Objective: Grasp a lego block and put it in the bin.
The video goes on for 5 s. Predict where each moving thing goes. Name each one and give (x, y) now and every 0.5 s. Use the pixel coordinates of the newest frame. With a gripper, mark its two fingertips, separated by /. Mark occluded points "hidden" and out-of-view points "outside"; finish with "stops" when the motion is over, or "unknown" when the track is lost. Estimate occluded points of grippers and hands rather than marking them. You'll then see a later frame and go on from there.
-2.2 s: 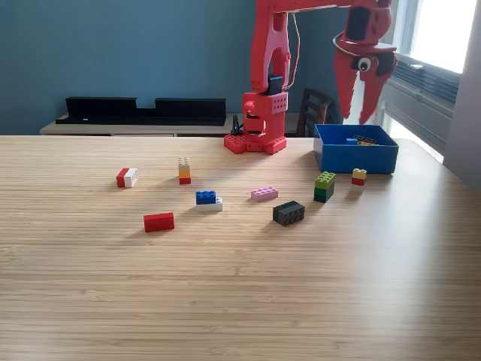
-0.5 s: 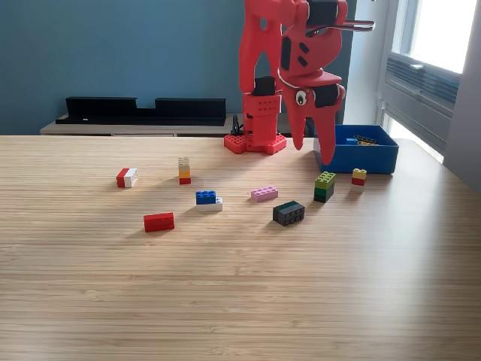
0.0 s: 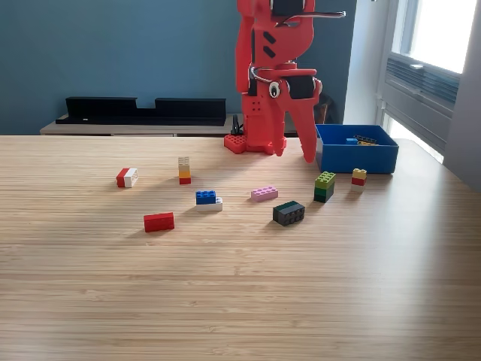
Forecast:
dark grey and green lego block: (289, 213) (289, 213) (289, 213) (288, 212) (305, 190) (333, 152) (361, 115) (364, 109) hidden hidden hidden
gripper: (282, 159)/(302, 167) (282, 184)/(302, 196) (280, 205)/(299, 221) (281, 216)/(287, 222) (299, 207)/(303, 212) (353, 148)/(360, 149) (367, 111)/(375, 112) (358, 115)/(368, 116) (361, 114)/(394, 117) (344, 115)/(349, 115) (315, 123)/(319, 124)

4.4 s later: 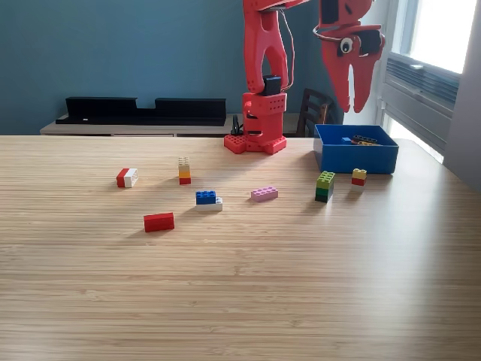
pink lego brick: (265, 194) (265, 194) (265, 194) (265, 194) (265, 194) (265, 194) (265, 196) (267, 191) (311, 156) (355, 120) (364, 114)
gripper: (350, 114)/(355, 114) (322, 119)/(326, 120) (293, 138)/(301, 139) (281, 157)/(296, 166) (260, 162)/(276, 172) (259, 186)/(275, 203) (259, 201)/(266, 209) (259, 195)/(261, 199) (277, 165)/(280, 169) (351, 125)/(356, 127) (362, 117)/(368, 119)

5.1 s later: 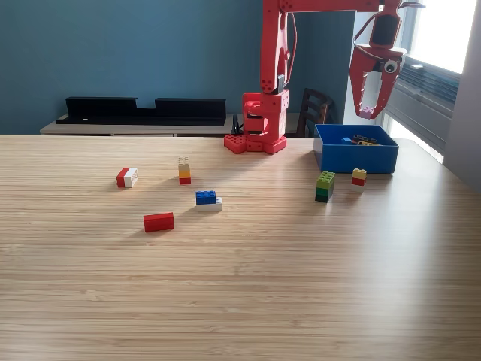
gripper: (361, 117)/(367, 119) (355, 120)/(394, 131) (349, 123)/(351, 124) (284, 130)/(284, 130) (279, 131)/(279, 131) (291, 149)/(291, 149) (320, 152)/(320, 152) (350, 146)/(366, 149) (347, 152)/(391, 159) (338, 182)/(376, 195) (344, 190)/(373, 200)

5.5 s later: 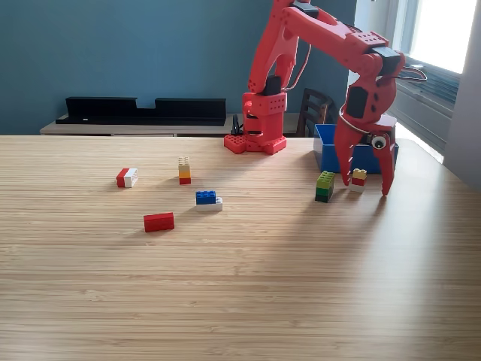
yellow, red and white lego stack: (358, 180) (358, 179) (362, 169) (382, 141) (381, 132) (380, 129) hidden hidden hidden hidden hidden
blue bin: (356, 149) (356, 149) (356, 149) (356, 149) (356, 149) (365, 150) (380, 150) stops
gripper: (349, 189)/(375, 198) (352, 187)/(359, 189) (356, 181)/(362, 183) (389, 138)/(396, 139) (372, 140)/(377, 142) (369, 138)/(378, 141) (375, 130)/(405, 138) (415, 109)/(429, 108) (376, 123)/(377, 123) (346, 137)/(347, 137) (343, 141)/(343, 141)

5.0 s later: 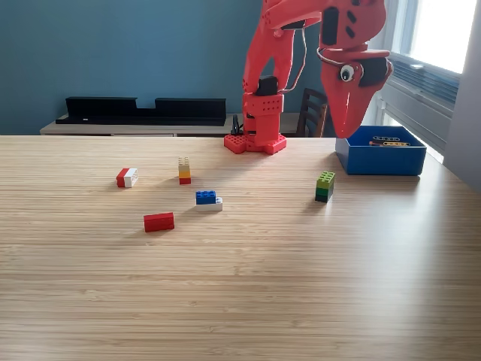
red lego brick: (159, 222) (159, 222) (159, 222) (159, 222) (159, 222) (159, 222) (160, 219) (172, 211) (215, 189) (308, 142) (364, 111)
gripper: (343, 141)/(343, 141) (271, 149)/(271, 149) (174, 146)/(167, 152) (144, 149)/(133, 153) (155, 186)/(147, 199) (160, 206)/(154, 221) (162, 223)/(157, 235) (171, 226)/(170, 229) (199, 191)/(197, 192) (305, 149)/(307, 150) (367, 115)/(370, 115)

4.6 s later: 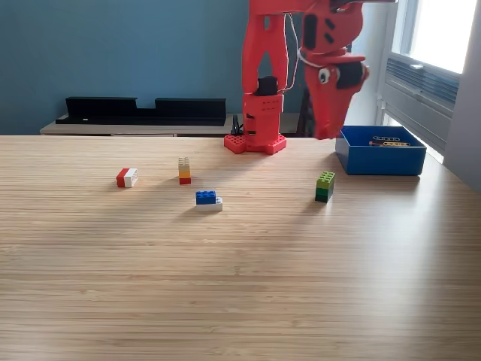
red lego brick: (327, 132) (373, 106) (367, 133) hidden hidden hidden hidden hidden hidden hidden hidden
gripper: (325, 139)/(327, 140) (370, 112)/(374, 112) (367, 112)/(371, 113) (367, 111)/(408, 118) (357, 116)/(378, 120) (324, 122)/(341, 128) (310, 127)/(325, 134) (278, 134)/(283, 142) (212, 136)/(192, 142) (199, 147)/(172, 154) (206, 152)/(180, 162)

